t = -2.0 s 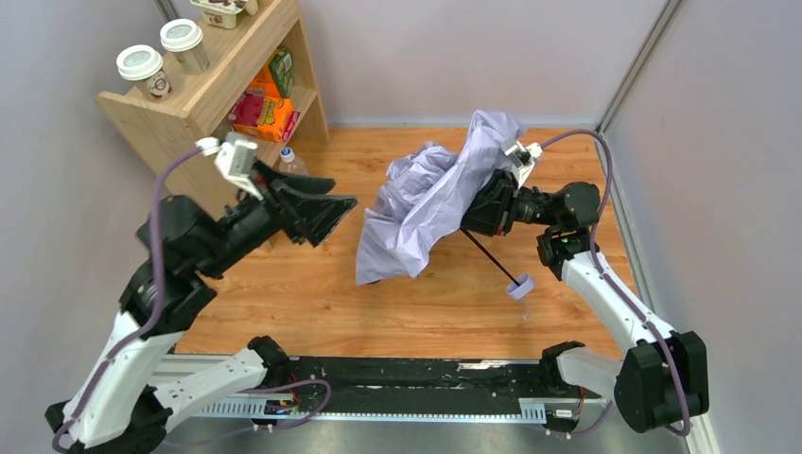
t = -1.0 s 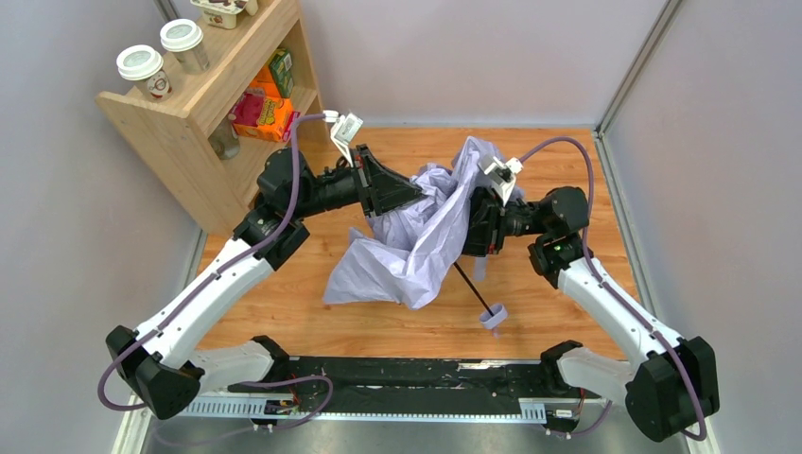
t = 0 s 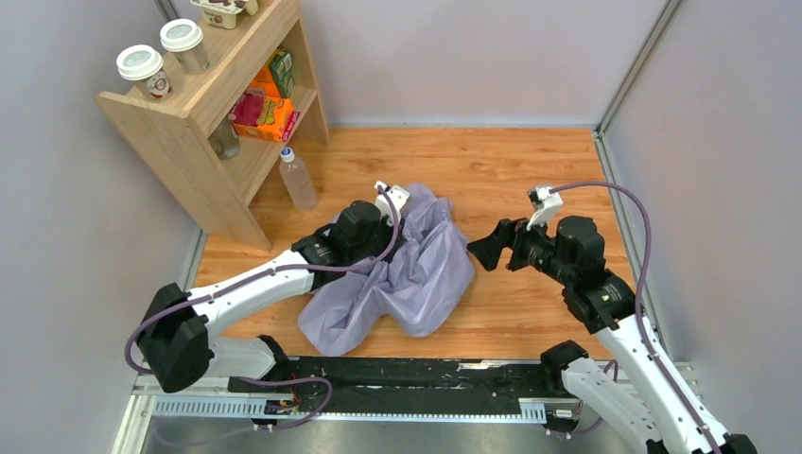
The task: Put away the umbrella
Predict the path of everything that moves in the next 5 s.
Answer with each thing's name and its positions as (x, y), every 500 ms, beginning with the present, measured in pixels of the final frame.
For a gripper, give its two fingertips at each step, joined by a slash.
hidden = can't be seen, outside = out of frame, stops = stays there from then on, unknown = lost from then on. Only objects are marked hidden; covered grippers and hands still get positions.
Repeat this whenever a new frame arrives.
lavender folding umbrella: (390, 268) (371, 268) (356, 266) (355, 266) (357, 266) (360, 262) (377, 258) (372, 266) (375, 262) (377, 258) (380, 255)
robot's left gripper: (399, 235)/(403, 238) (394, 205)/(399, 206) (370, 208)/(376, 207) (371, 214)/(377, 213) (386, 232)/(391, 233) (379, 213)/(385, 214) (393, 217)/(398, 219) (380, 223)/(385, 224) (368, 227)/(373, 226) (383, 227)/(388, 227) (404, 227)/(407, 228)
robot's right gripper: (468, 245)/(496, 237) (412, 296)/(433, 268) (395, 291)/(430, 264) (380, 270)/(410, 244) (388, 262)/(416, 231) (396, 278)/(423, 244) (414, 276)/(442, 244) (419, 295)/(444, 266) (381, 286)/(410, 258) (377, 267)/(404, 239) (384, 262)/(407, 233)

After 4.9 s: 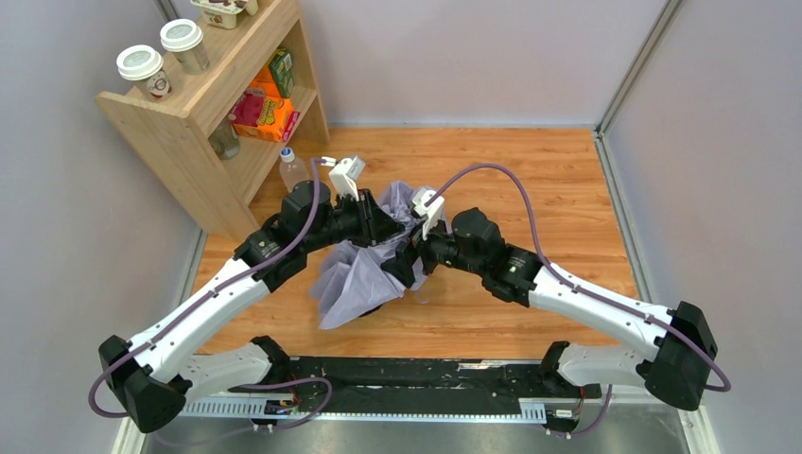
lavender folding umbrella: (378, 256) (389, 254) (391, 250) (390, 238) (389, 215) (383, 229) (389, 250) (409, 249) (433, 252) (451, 238) (474, 185)
robot's left gripper: (401, 226)/(405, 227) (408, 228)/(412, 228) (414, 232)/(417, 234) (424, 229)/(427, 231) (437, 218)/(439, 219) (452, 226)/(452, 226) (454, 232)/(459, 239) (400, 232)/(415, 249) (391, 264)/(398, 270) (387, 244)/(405, 261) (319, 214)/(350, 223)
robot's right gripper: (383, 263)/(406, 234) (391, 260)/(416, 231) (400, 265)/(422, 235) (393, 256)/(414, 229) (394, 247)/(416, 220) (403, 251)/(408, 238) (415, 264)/(420, 252) (433, 260)/(443, 252) (448, 261)/(457, 253) (461, 272)/(469, 263) (509, 130)/(527, 124)

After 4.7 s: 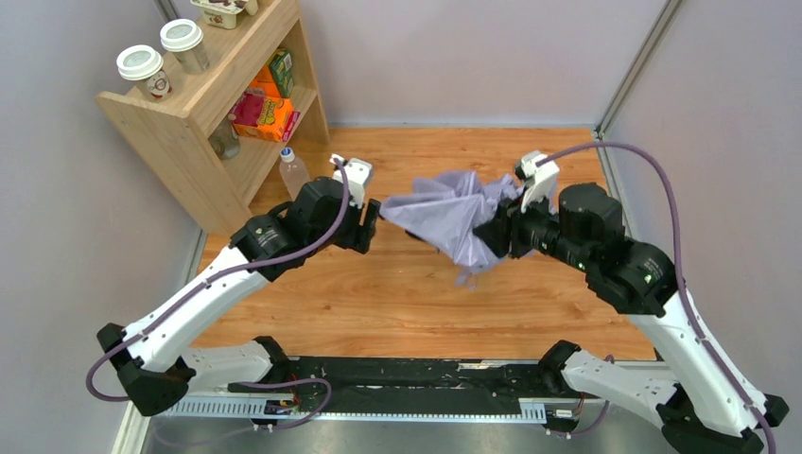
lavender folding umbrella: (456, 221) (491, 151) (492, 153) (470, 207) (447, 262) (445, 268) (446, 268) (450, 266) (455, 262) stops
robot's left gripper: (349, 219)/(376, 231) (316, 229)/(344, 235) (321, 264)/(344, 266) (337, 277)/(354, 276) (376, 292)/(392, 278) (392, 283)/(400, 265) (407, 274)/(410, 265) (407, 276)/(408, 271) (407, 282)/(409, 277) (407, 285)/(409, 279) (401, 285)/(404, 280)
robot's right gripper: (477, 227)/(490, 220) (492, 129)/(503, 120) (438, 240)/(442, 229) (428, 288)/(433, 277) (420, 294)/(425, 286) (414, 297)/(419, 290) (414, 296)/(419, 289) (413, 294)/(425, 280) (410, 307)/(430, 274) (411, 290)/(427, 267) (409, 291)/(413, 287)

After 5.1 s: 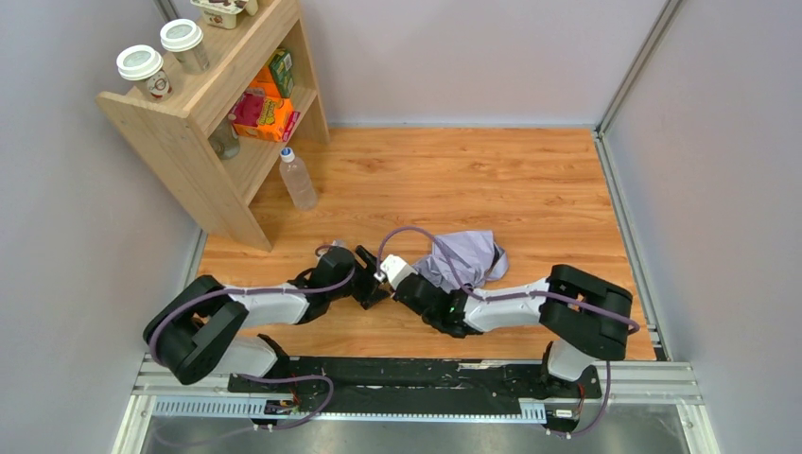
lavender folding umbrella: (457, 265) (443, 266) (435, 266) (435, 265) (434, 265) (431, 268) (429, 270) (426, 272) (424, 274) (426, 274) (434, 272)
robot's left gripper: (388, 290)/(399, 271) (368, 266)/(378, 252) (378, 290)/(388, 270) (387, 280)/(397, 259) (394, 271)/(402, 254) (383, 280)/(391, 262) (393, 268)/(395, 262) (383, 281)/(388, 264) (377, 279)/(381, 261) (385, 276)/(393, 258) (391, 267)/(391, 266)
robot's right gripper: (411, 289)/(415, 284) (406, 285)/(410, 281) (395, 281)/(399, 279) (394, 281)/(397, 278) (396, 276)/(399, 274) (390, 286)/(393, 283) (392, 281)/(395, 278) (388, 288)/(391, 284) (387, 292)/(390, 288) (391, 288)/(394, 284) (395, 284)/(399, 280)

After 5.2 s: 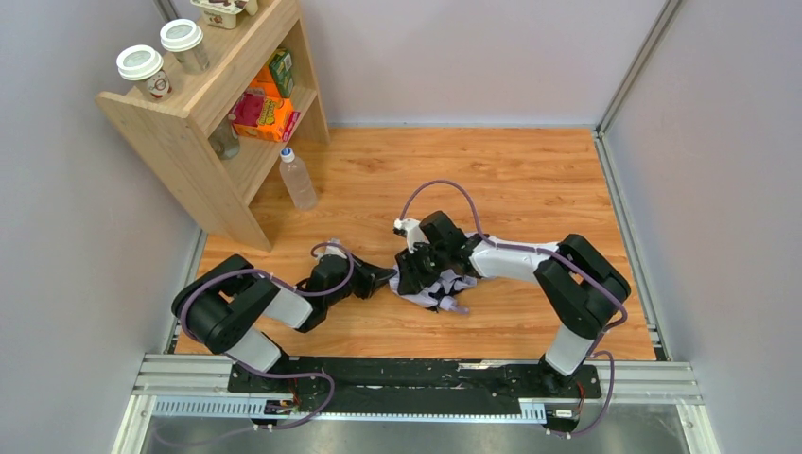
lavender folding umbrella: (436, 272) (445, 275) (448, 270) (430, 269) (414, 269) (412, 268) (414, 269) (419, 272) (422, 276) (412, 274) (404, 272)
robot's left gripper: (394, 273)/(394, 273) (394, 277)/(394, 277) (391, 276)/(391, 276) (357, 274)/(367, 259) (358, 286)/(368, 269) (364, 277)/(375, 258) (374, 269)/(377, 263) (376, 272)/(376, 272) (375, 273)/(375, 273) (357, 285)/(368, 268) (363, 284)/(376, 266)
robot's right gripper: (398, 292)/(407, 283) (399, 310)/(421, 281) (413, 295)/(416, 292) (391, 291)/(395, 287) (382, 286)/(384, 284) (381, 286)/(384, 285) (383, 286)/(386, 284) (379, 301)/(399, 285) (392, 296)/(402, 285) (389, 288)/(394, 283) (380, 287)/(383, 284)

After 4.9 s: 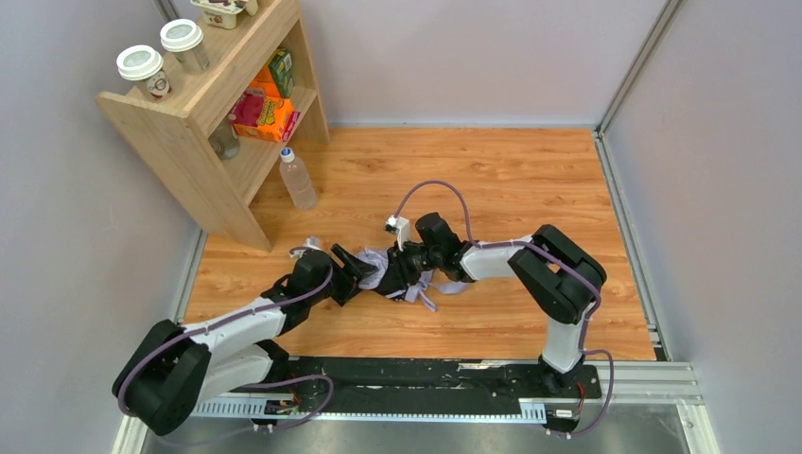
lavender folding umbrella: (403, 272) (406, 272) (407, 274) (411, 283) (406, 280) (411, 283) (429, 267) (449, 207) (429, 232) (409, 247) (401, 253)
robot's left gripper: (362, 284)/(375, 267) (372, 279)/(380, 266) (380, 273)/(380, 273) (375, 284)/(375, 284) (369, 284)/(369, 284) (355, 298)/(361, 293) (358, 277)/(365, 274) (341, 268)/(349, 265) (322, 282)/(330, 278) (322, 287)/(336, 274) (348, 265)/(350, 245)
robot's right gripper: (380, 287)/(383, 284) (380, 286)/(383, 284) (381, 289)/(390, 282) (378, 303)/(401, 279) (388, 290)/(395, 284) (395, 294)/(401, 289) (417, 279)/(423, 274) (439, 205)/(444, 199) (406, 270)/(407, 263) (390, 290)/(392, 282) (388, 291)/(391, 284)

